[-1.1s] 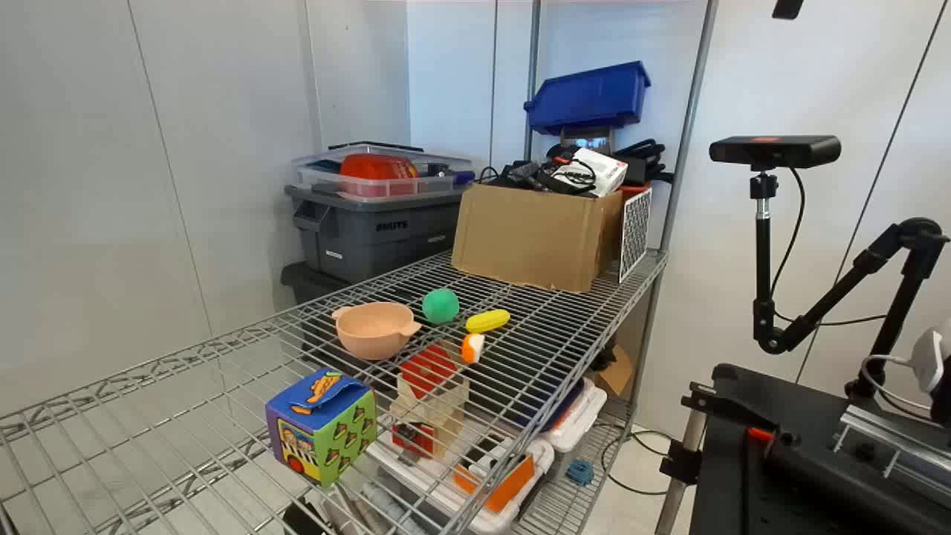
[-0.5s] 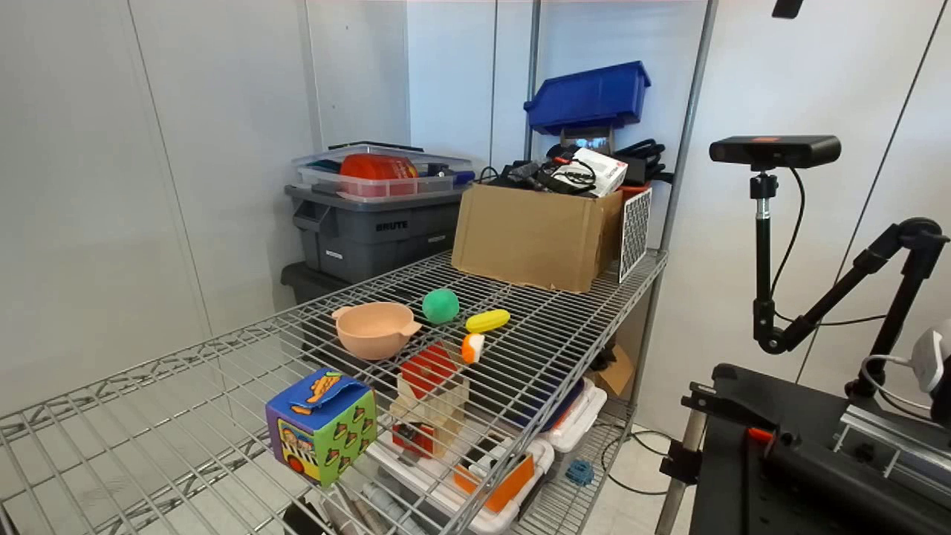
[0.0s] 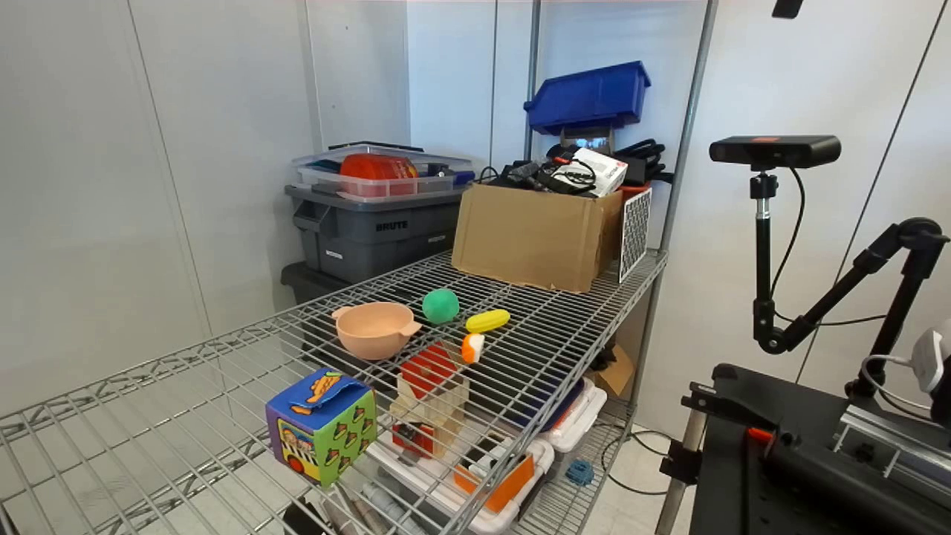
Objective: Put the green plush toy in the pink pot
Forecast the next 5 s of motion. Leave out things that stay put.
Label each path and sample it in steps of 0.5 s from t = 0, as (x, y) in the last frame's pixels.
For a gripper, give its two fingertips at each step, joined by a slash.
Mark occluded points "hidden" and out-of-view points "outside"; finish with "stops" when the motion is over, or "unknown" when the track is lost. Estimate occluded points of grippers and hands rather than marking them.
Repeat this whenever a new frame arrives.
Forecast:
gripper: (786, 17)/outside (732, 67)/(751, 52) (622, 134)/(617, 126) (583, 193)/(570, 193) (550, 240)/(536, 243) (500, 274)/(484, 281) (459, 280)/(439, 290) (464, 285)/(444, 299) (463, 291)/(443, 306) (455, 293)/(435, 308) (448, 292)/(433, 304)

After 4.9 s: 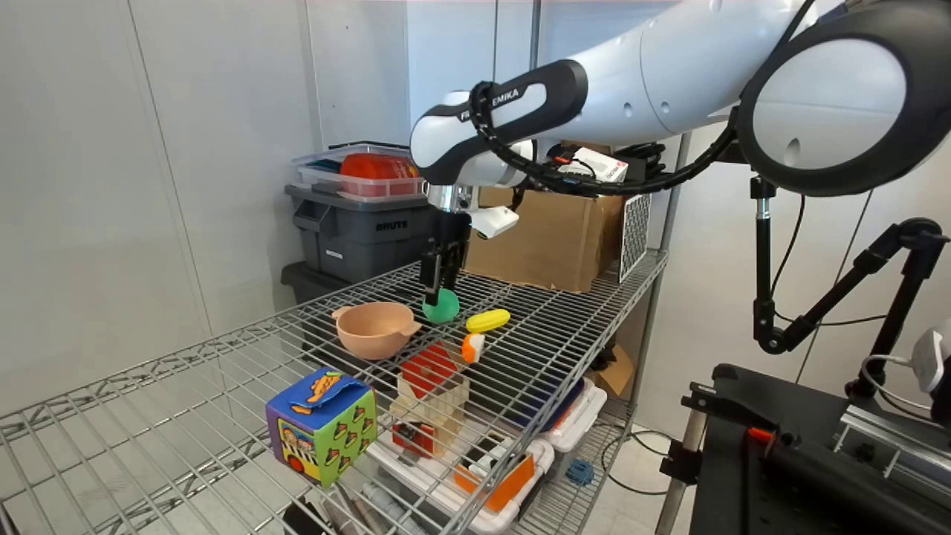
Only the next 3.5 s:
green plush ball: (440, 305) (439, 304) (441, 294) (426, 287) (412, 286) (403, 294) (394, 303) (389, 308)
gripper: (449, 292)/(432, 304) (442, 295)/(437, 300) (443, 289)/(441, 291) (436, 277)/(434, 279) (403, 263)/(400, 265) (382, 252)/(380, 254) (391, 279)/(388, 281) (392, 281)/(381, 291)

